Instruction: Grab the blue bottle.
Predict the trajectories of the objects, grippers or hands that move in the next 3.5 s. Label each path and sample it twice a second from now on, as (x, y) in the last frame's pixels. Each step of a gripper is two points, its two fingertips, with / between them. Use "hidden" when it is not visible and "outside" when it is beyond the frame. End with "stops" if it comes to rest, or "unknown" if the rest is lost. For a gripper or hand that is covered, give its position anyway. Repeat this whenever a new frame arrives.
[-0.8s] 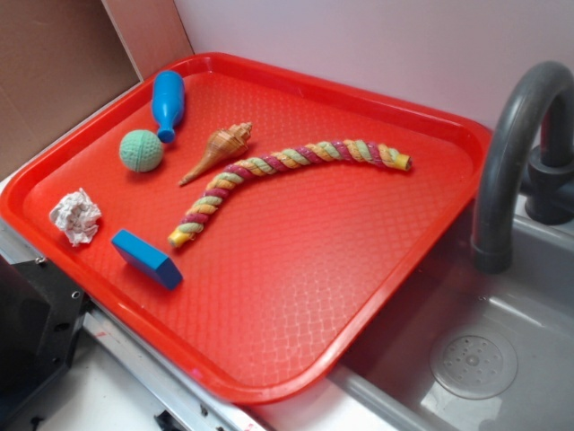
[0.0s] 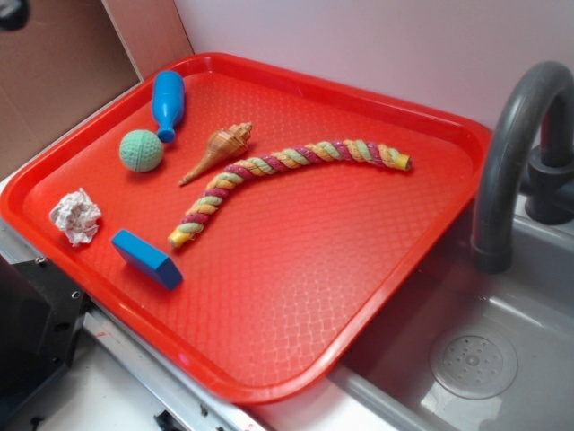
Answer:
blue plastic bottle: (168, 103) (168, 103) (168, 103) (168, 103) (168, 103) (165, 97) (154, 66) (143, 35)
green ball: (141, 151) (141, 151) (141, 151) (141, 151) (141, 151) (141, 154) (144, 170) (147, 186)
robot's right gripper: outside/(13, 23) (19, 44)/(85, 26) (75, 57)/(136, 39) (109, 95)/(166, 74) (140, 111)/(193, 92) (154, 121)/(195, 107) (152, 119)/(193, 104) (133, 56)/(178, 45)

